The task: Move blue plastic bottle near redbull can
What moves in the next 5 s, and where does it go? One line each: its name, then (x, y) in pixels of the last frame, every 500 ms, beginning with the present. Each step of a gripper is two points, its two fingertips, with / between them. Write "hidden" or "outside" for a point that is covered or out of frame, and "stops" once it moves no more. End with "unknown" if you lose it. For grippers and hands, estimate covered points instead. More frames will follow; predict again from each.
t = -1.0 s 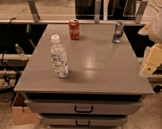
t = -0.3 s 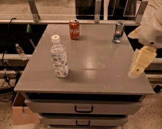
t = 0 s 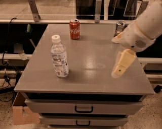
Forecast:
clear plastic bottle with blue label: (59, 58) (59, 58) (59, 58) (59, 58) (59, 58) (59, 58) (59, 57) (72, 44) (76, 39) (87, 35) (97, 30)
robot gripper: (115, 76)/(112, 40) (97, 73)/(96, 42) (83, 73)/(83, 46) (73, 77)/(73, 50) (67, 78)/(67, 52) (61, 76)/(63, 54) (59, 70)/(62, 57) (70, 58)/(75, 45) (73, 54)/(78, 42) (83, 49)/(89, 37) (93, 45)/(99, 33)

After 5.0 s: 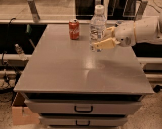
clear plastic bottle with blue label: (97, 30) (112, 23) (122, 18) (131, 16) (136, 21) (139, 25) (139, 26) (139, 28) (137, 29) (135, 31) (133, 31)
robot gripper: (93, 45)/(99, 33) (106, 37)/(113, 26) (116, 31)/(124, 21) (124, 28)/(132, 19) (129, 32)/(137, 24) (131, 36)/(139, 29) (131, 37)/(139, 30) (131, 38)/(138, 32) (130, 39)/(136, 33) (127, 41)/(134, 34) (125, 45)/(134, 34)

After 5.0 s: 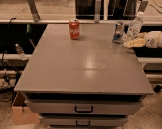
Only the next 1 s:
robot gripper: (125, 45)/(134, 34) (129, 46)/(140, 32) (133, 46)/(147, 29)

